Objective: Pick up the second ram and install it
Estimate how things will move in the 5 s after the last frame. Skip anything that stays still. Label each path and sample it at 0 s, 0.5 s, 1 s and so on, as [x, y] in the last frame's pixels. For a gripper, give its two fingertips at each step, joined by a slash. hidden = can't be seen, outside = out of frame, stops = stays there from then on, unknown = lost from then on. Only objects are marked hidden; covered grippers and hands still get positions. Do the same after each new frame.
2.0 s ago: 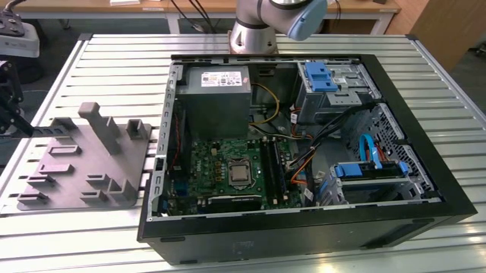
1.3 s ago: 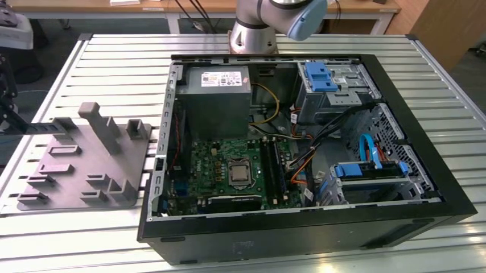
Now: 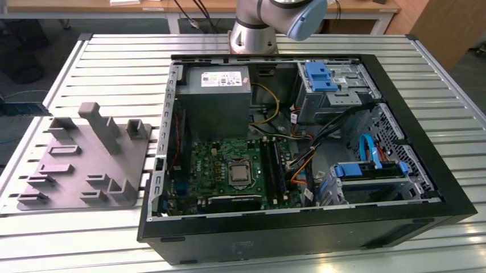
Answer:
blue RAM stick: [0, 110] [3, 109] [12, 109] [25, 108] [36, 108] [48, 108] [61, 108] [73, 107] [84, 107] [96, 106] [108, 106]
gripper: [5, 120]/[4, 122] [6, 120]/[5, 122] [17, 119]/[16, 121] [31, 118]/[30, 120] [44, 117]/[43, 120] [56, 117]/[55, 119] [68, 116]/[68, 118] [80, 115]/[79, 117] [90, 115]/[89, 117] [101, 114]/[100, 116] [112, 113]/[112, 115]

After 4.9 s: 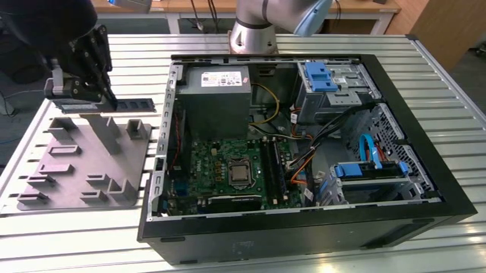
blue RAM stick: [106, 106] [117, 105] [128, 105] [136, 104] [145, 103] [153, 102] [164, 101] [174, 100] [184, 99] [193, 98] [201, 97]
gripper: [110, 113]/[110, 115] [121, 112]/[120, 114] [131, 111]/[130, 113] [140, 110]/[140, 112] [150, 109]/[149, 111] [159, 108]/[159, 110] [169, 107]/[169, 109] [178, 105]/[178, 107] [187, 104]/[187, 106] [196, 103]/[196, 105] [206, 102]/[205, 104]

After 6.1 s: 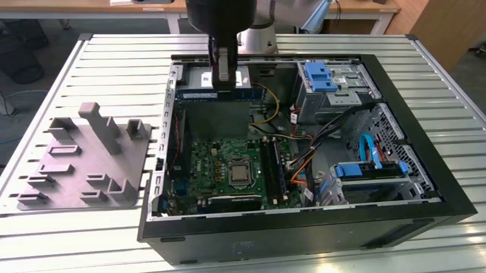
blue RAM stick: [221, 95] [231, 94] [241, 93] [248, 93] [256, 92] [266, 91] [274, 91] [281, 90] [288, 89] [295, 89] [301, 88]
gripper: [226, 99]/[226, 101] [235, 98]/[235, 100] [243, 97]/[243, 99] [251, 96]/[251, 98] [259, 95]/[260, 97] [268, 94]/[269, 96] [276, 93]/[276, 95] [283, 93]/[283, 95] [290, 92]/[290, 94] [297, 91]/[297, 93] [304, 90]/[304, 92]

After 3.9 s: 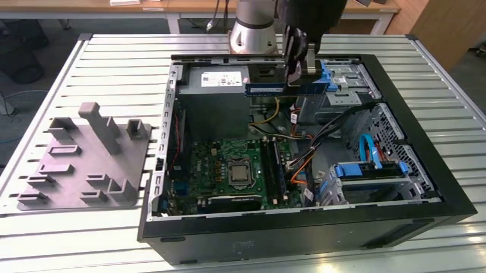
blue RAM stick: [287, 89] [293, 89] [299, 88] [306, 87] [312, 87] [318, 86] [324, 86] [326, 86] [324, 87] stops
gripper: [288, 92]/[289, 94] [295, 91]/[296, 93] [302, 90]/[303, 92] [309, 90]/[309, 91] [315, 89]/[315, 90] [320, 88]/[321, 90] [326, 87]/[327, 89] [332, 86]/[333, 88] [337, 86]/[338, 87] [336, 88]/[337, 90] [326, 90]/[326, 92]

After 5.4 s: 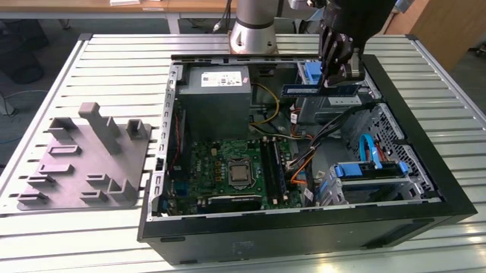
blue RAM stick: [320, 90] [320, 90] [320, 91] [320, 93] [317, 96] [314, 98] [311, 101] [309, 104] [305, 107] [300, 111] [295, 115]
gripper: [323, 92]/[324, 93] [323, 92]/[324, 93] [323, 92]/[324, 94] [324, 94]/[324, 96] [321, 97]/[322, 99] [317, 100]/[318, 102] [314, 102]/[315, 104] [312, 105]/[312, 107] [310, 109]/[311, 111] [308, 114]/[309, 116] [302, 119]/[303, 121]

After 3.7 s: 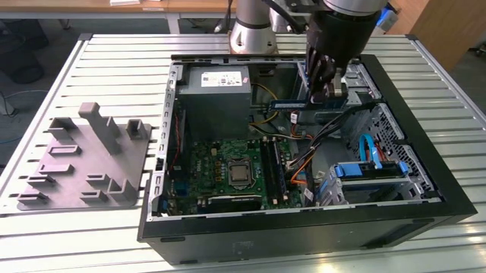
blue RAM stick: [308, 105] [303, 109] [298, 113] [293, 117] [288, 121] [287, 124] [285, 126] [284, 129] [283, 131] [282, 134] [282, 136]
gripper: [311, 107]/[311, 108] [309, 111]/[310, 113] [306, 116]/[307, 118] [299, 121]/[300, 122] [292, 124]/[293, 125] [289, 126]/[290, 128] [288, 129]/[289, 131] [287, 132]/[288, 134] [287, 134]/[287, 136] stops

